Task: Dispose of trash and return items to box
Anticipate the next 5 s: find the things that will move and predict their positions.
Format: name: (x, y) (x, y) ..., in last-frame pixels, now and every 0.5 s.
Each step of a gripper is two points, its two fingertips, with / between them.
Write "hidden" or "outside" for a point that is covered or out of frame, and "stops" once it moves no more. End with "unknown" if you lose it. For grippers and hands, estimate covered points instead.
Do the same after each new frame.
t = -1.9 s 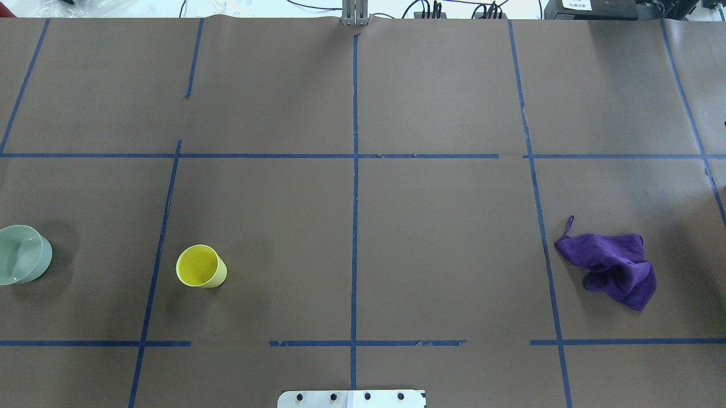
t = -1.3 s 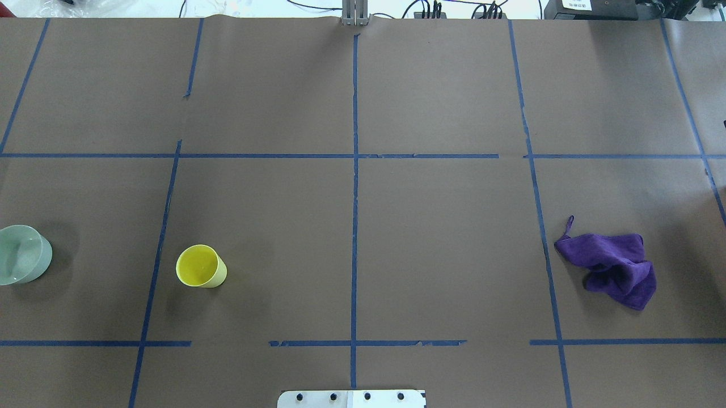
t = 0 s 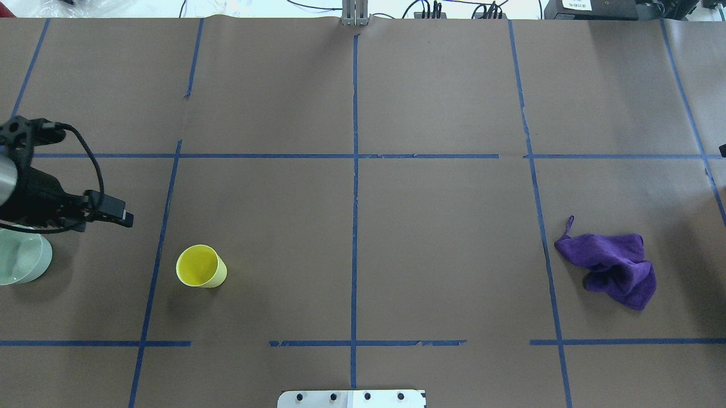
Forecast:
yellow cup: (201, 266) (201, 266) (201, 266) (201, 266) (180, 254) (69, 218) hidden hidden hidden hidden hidden
robot's left gripper: (85, 222)/(129, 220) (146, 269)/(191, 261) (165, 269)/(209, 261) (182, 275)/(208, 270) (177, 260)/(178, 260) (21, 213)/(23, 214) outside outside outside outside outside
robot's right gripper: outside (721, 166)/outside (717, 168)/outside (715, 170)/outside (712, 170)/outside (712, 170)/outside (711, 172)/outside (707, 174)/outside (698, 180)/outside (695, 181)/outside (685, 177)/(720, 177)

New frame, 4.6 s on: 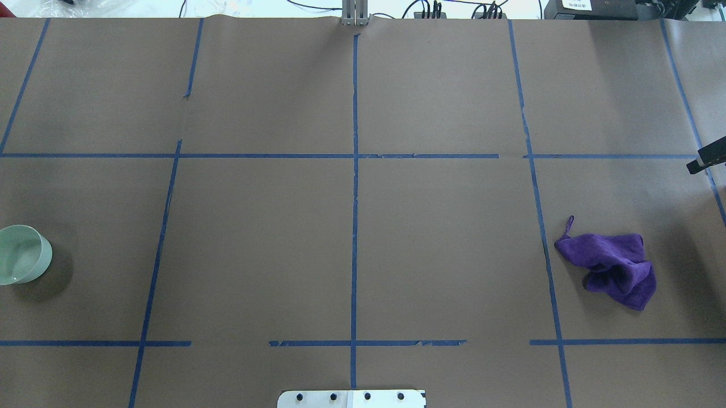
purple cloth: (611, 265) (611, 265) (611, 265) (611, 265) (611, 266) (620, 260) (662, 231) hidden hidden hidden hidden
robot's left gripper: outside outside outside outside outside outside outside outside outside outside/(32, 233) (25, 254)/(67, 254)
robot's right gripper: (695, 180)/outside (677, 178)/(713, 178) (610, 211)/(650, 214) (590, 268)/(632, 259) (600, 289)/(636, 274) (626, 278)/(628, 277) outside outside outside outside outside

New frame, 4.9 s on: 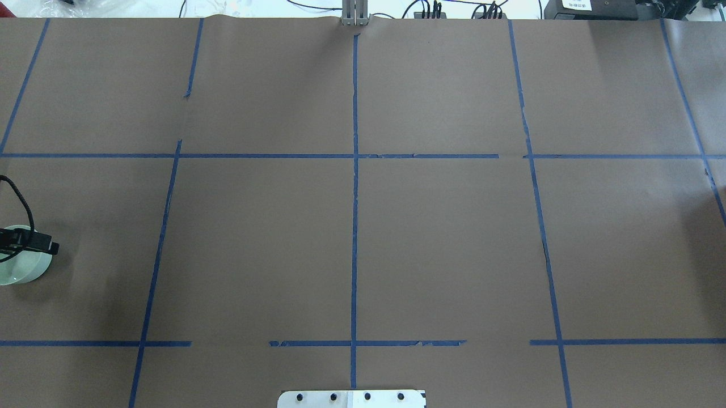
pale green bowl: (20, 255) (21, 256) (25, 258) (26, 240) (26, 231) hidden hidden hidden hidden hidden hidden
robot's left gripper: (14, 248)/(56, 249) (39, 260)/(78, 260) (56, 261)/(71, 261) (75, 246)/(77, 246) (11, 223)/(13, 223) outside outside outside outside outside outside

